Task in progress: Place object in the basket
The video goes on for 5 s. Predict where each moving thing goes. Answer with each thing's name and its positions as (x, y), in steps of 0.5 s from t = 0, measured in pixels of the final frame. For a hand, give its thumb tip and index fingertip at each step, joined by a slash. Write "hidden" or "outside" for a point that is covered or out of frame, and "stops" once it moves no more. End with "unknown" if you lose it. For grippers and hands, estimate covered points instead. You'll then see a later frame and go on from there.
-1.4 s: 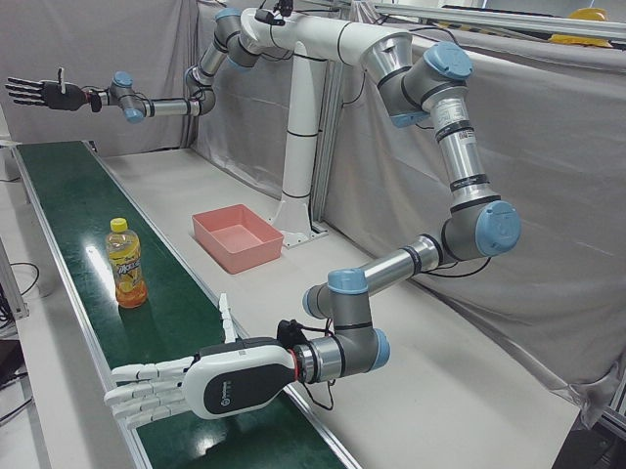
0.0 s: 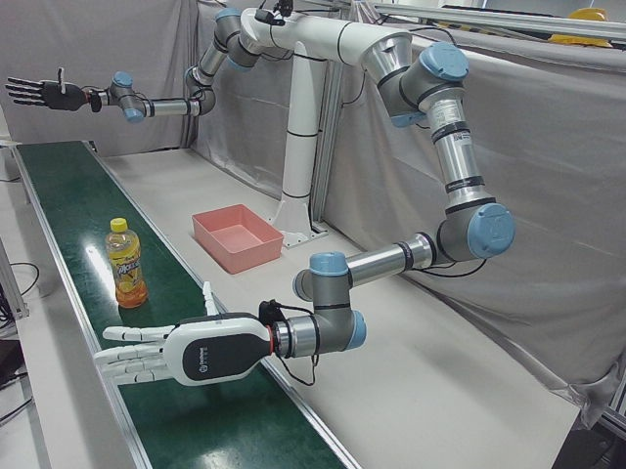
yellow-capped drink bottle: (126, 266) (126, 266) (126, 266) (126, 266) (126, 266) (127, 263) (127, 261) (133, 251) (148, 230) (163, 209) (195, 194)
right robot hand: (206, 283)/(105, 333) (190, 270)/(88, 313) (181, 260)/(80, 297) (178, 253)/(78, 285) (174, 248)/(81, 280) (167, 240)/(88, 268) (160, 232)/(95, 257) (159, 221)/(105, 241) (170, 206)/(121, 220) (181, 190)/(137, 198) (209, 180)/(176, 185)

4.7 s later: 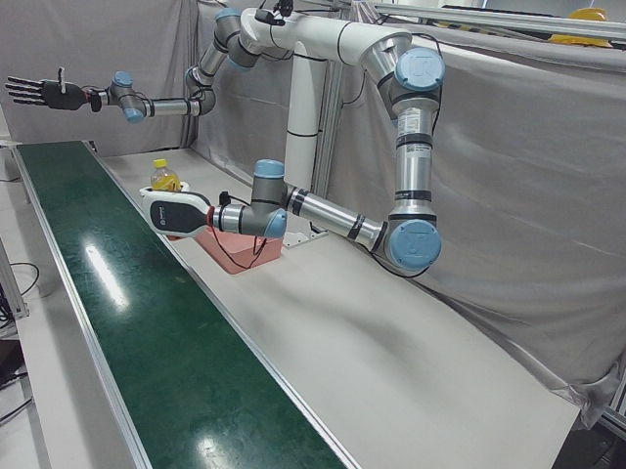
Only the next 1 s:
yellow-capped drink bottle: (168, 201) (209, 190) (220, 190)
right robot hand: (185, 185)/(143, 191) (222, 177)/(193, 182) (233, 177)/(207, 182)

